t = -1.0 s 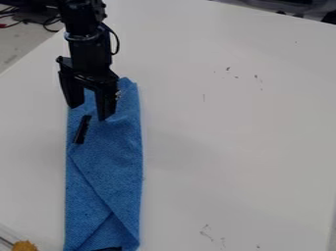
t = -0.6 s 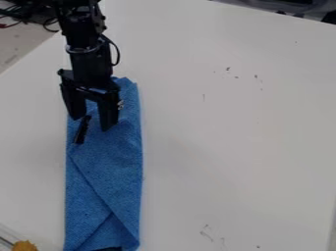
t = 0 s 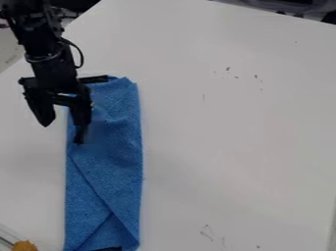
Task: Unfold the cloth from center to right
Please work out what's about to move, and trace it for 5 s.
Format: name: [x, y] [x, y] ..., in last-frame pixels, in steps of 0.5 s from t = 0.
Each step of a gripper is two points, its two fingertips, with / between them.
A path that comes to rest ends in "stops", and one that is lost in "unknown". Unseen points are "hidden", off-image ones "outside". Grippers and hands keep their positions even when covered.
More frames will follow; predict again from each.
black robot gripper: [49, 124]/[80, 126] [58, 119]/[87, 125] [63, 119]/[91, 126] [67, 118]/[94, 126] [72, 119]/[95, 127] [80, 124]/[94, 129] [87, 129]/[93, 132] [100, 111]/[106, 113] [116, 107]/[122, 109] [77, 119]/[96, 126] [73, 127]/[99, 135]

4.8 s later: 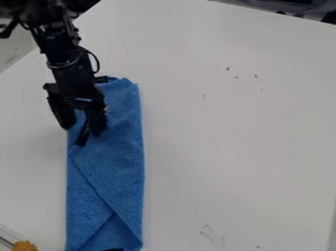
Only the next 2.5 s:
blue cloth: [105, 168] [105, 168] [105, 168] [109, 168] [117, 166] [123, 162]
black robot gripper: [69, 127]/[96, 135] [78, 128]/[101, 136] [84, 132]/[95, 135] [105, 124]/[111, 125] [139, 121]/[145, 122] [172, 134]/[178, 134]

